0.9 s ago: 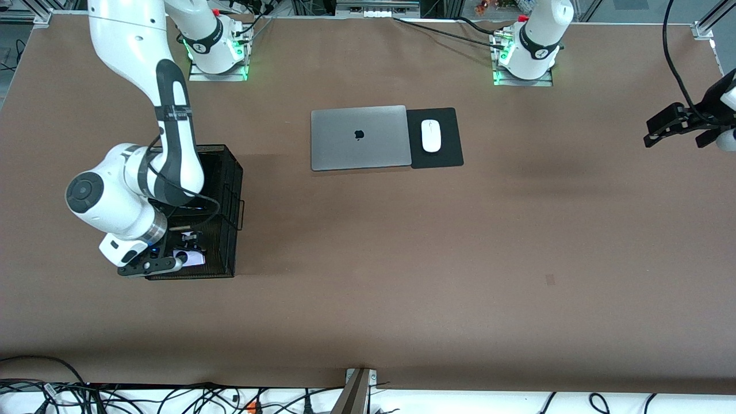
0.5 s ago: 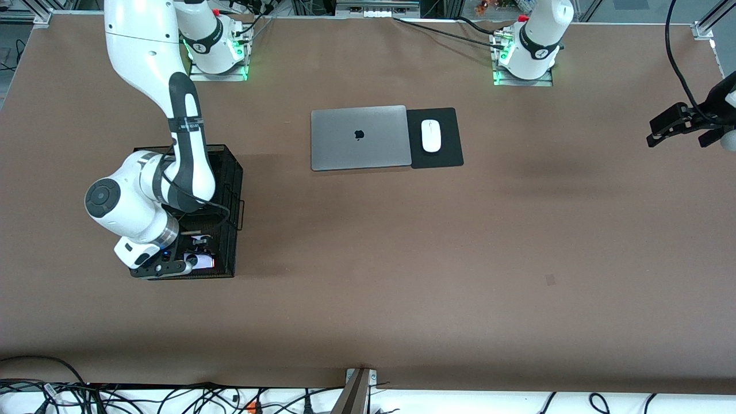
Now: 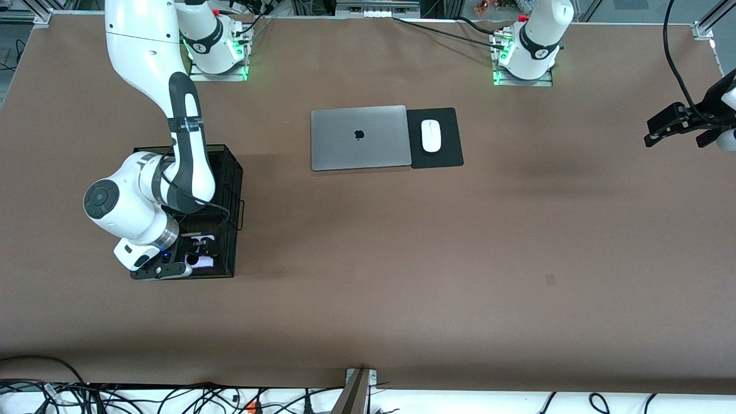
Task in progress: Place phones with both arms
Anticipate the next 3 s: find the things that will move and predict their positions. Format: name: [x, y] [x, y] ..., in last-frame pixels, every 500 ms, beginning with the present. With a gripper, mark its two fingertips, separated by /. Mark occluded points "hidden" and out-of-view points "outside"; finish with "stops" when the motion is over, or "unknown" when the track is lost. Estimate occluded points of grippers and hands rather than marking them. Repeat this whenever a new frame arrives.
robot's right gripper: [182, 261]/[214, 257] [154, 244]/[188, 241] [113, 197]/[155, 196] [77, 168]/[122, 167] [73, 156]/[116, 155] [63, 142]/[107, 144] [60, 138]/[104, 140]

